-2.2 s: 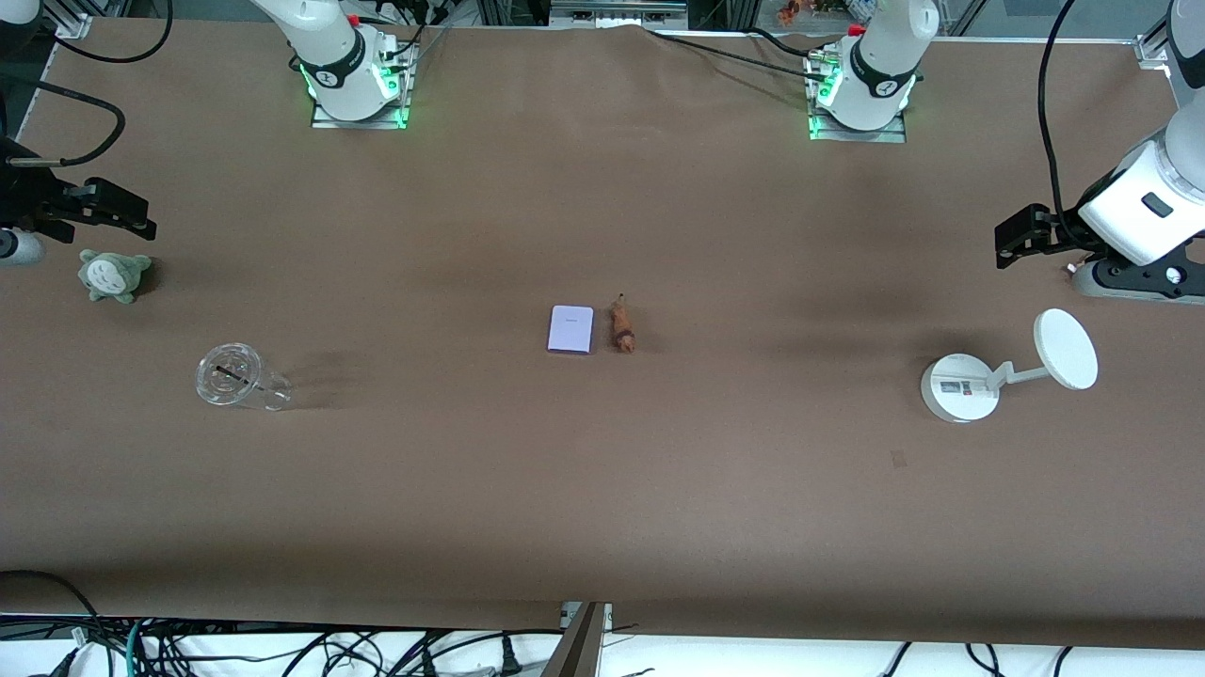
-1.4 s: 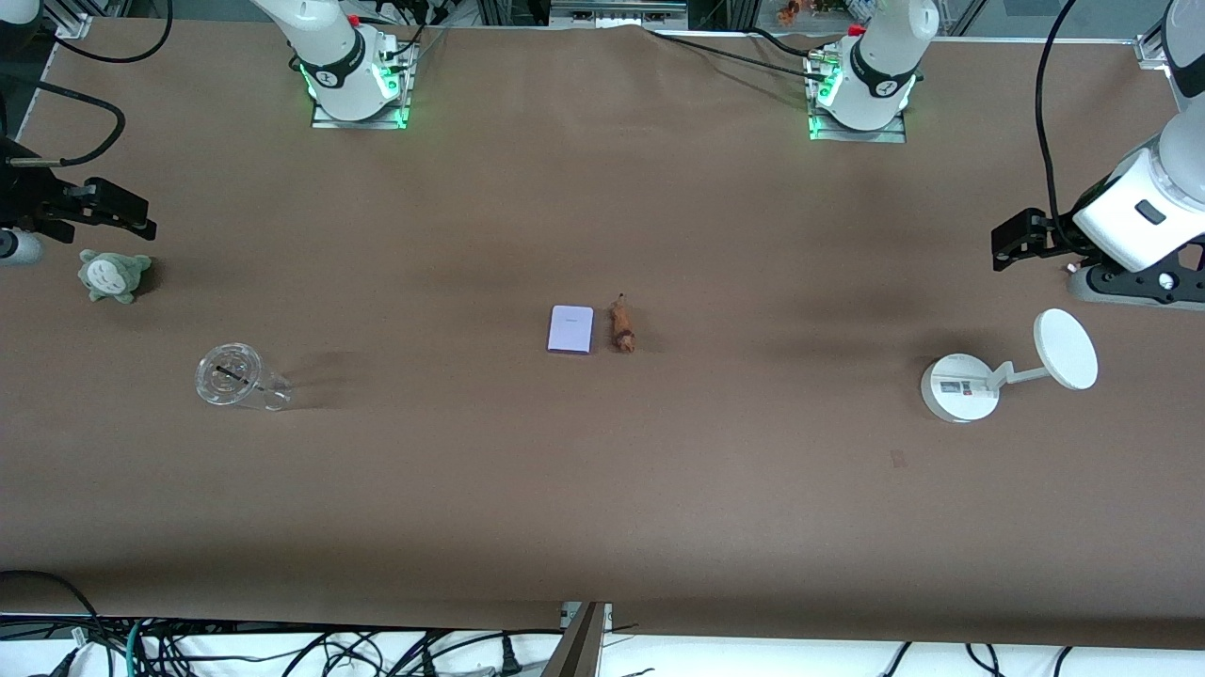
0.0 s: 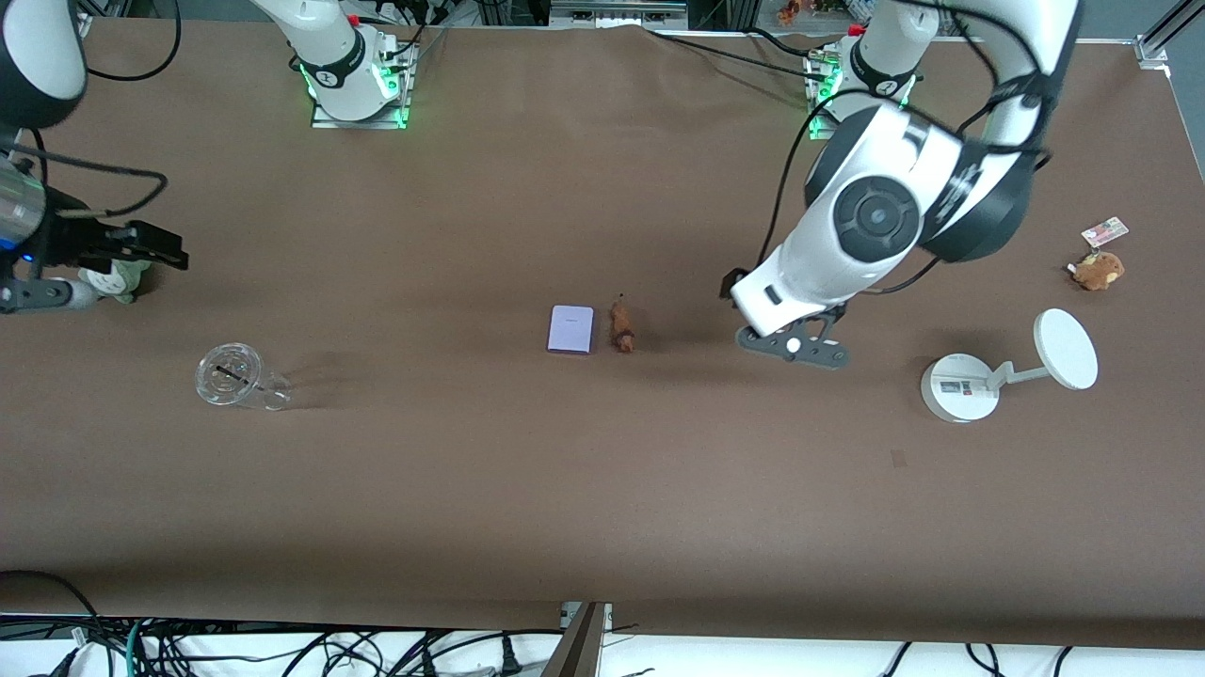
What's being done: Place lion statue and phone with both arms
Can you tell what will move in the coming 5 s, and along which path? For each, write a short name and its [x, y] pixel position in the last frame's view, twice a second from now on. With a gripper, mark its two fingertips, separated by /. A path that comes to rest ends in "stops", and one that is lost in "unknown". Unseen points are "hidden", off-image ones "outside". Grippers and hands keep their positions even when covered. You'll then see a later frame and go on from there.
small brown lion statue: [621, 325] [621, 325] hidden hidden hidden hidden hidden hidden hidden hidden [883, 372]
robot's left gripper: [735, 302]/[796, 315] [633, 310]/[687, 317] [600, 324]/[649, 328] [612, 329]/[633, 331] [704, 335]/[724, 339] [818, 345]/[839, 349] [866, 370]/[886, 374] [870, 373]/[892, 378] [860, 366]/[913, 378] [883, 332]/[946, 346] [934, 285]/[1012, 297]
robot's right gripper: [115, 267]/[184, 264] [235, 320]/[299, 313] [309, 346]/[369, 342] [312, 355]/[373, 351] [325, 363]/[384, 359] [418, 364]/[472, 365] [499, 344]/[550, 349] [539, 330]/[587, 333] stops

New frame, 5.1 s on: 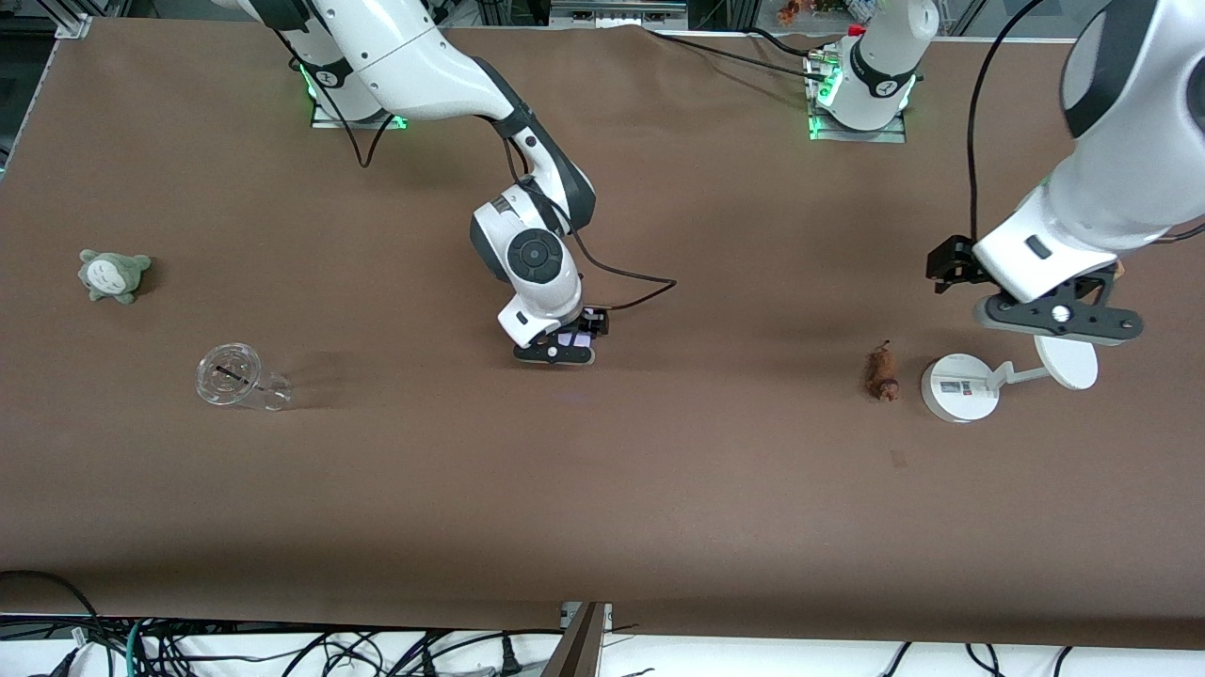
lavender folded phone: [570, 329] [550, 347] [455, 379] [390, 384] [358, 384] [349, 387] stops
robot's left gripper: [942, 285]/[1022, 296] [947, 288]/[1027, 299] [950, 264]/[1034, 276] [991, 273]/[1069, 276] [966, 240]/[1044, 246] stops
robot's right gripper: [548, 332]/[591, 334] [541, 345]/[582, 346] [431, 384]/[475, 381] [370, 387]/[413, 386] [334, 387]/[377, 387] [324, 390]/[367, 391] [323, 391]/[371, 393] [311, 404]/[365, 404] [225, 380]/[291, 378] [125, 328]/[198, 324] [100, 252]/[177, 246]

